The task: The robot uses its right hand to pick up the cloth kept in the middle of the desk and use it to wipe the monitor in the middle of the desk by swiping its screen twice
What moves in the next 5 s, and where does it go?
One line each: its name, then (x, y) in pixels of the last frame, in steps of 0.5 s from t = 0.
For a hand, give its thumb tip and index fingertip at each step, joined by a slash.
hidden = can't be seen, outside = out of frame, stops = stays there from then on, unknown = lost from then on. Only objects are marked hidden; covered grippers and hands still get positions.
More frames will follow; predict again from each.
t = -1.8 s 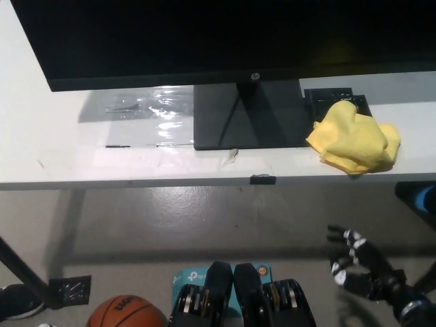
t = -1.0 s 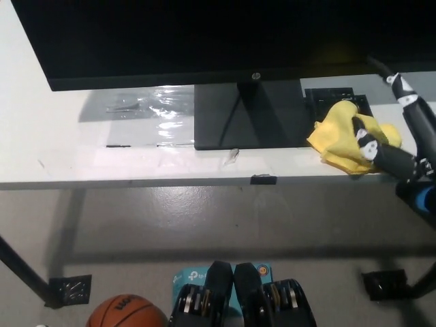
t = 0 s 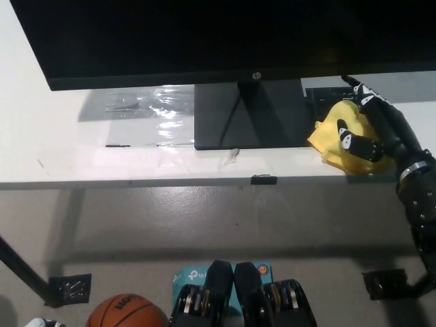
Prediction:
yellow cloth: (354, 139) (353, 140) (354, 142) (353, 146) (350, 152) (349, 157) (352, 157) (362, 153) (378, 148) (398, 127) hidden
right hand: (341, 121)/(342, 76) (350, 156)/(342, 122) (366, 144)/(356, 111) (368, 146)/(358, 116) (356, 163)/(346, 136) (357, 164)/(349, 140) (363, 159)/(359, 137) (363, 159)/(370, 143) (371, 155)/(385, 148) (398, 131)/(416, 132) outside

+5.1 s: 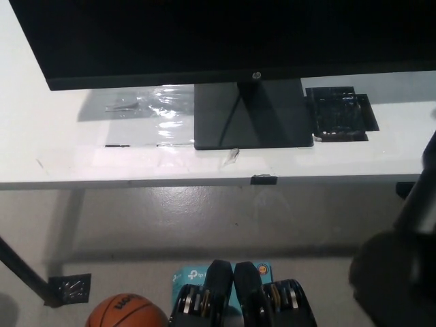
yellow cloth: hidden (435, 16) (409, 5) (307, 3) (241, 2) (261, 2) (322, 8) (369, 18) (377, 19) (342, 12) (274, 8)
right hand: outside outside (407, 0)/(415, 0) (298, 0)/(312, 0) (230, 0)/(243, 0) (249, 0)/(262, 0) (313, 11)/(328, 3) (364, 25)/(380, 9) (373, 25)/(388, 10) (337, 13)/(350, 2) (265, 6)/(276, 0)

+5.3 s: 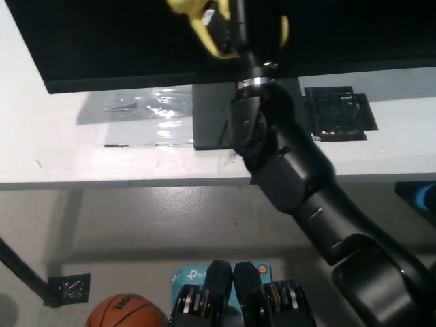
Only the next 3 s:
yellow cloth: (224, 11) (206, 17) (246, 46) (320, 101) (354, 118) (362, 128) (361, 133)
right hand: (209, 7)/(219, 0) (194, 15)/(203, 2) (238, 46)/(245, 27) (314, 102)/(315, 77) (353, 114)/(351, 92) (346, 136)/(345, 99) (336, 148)/(339, 106)

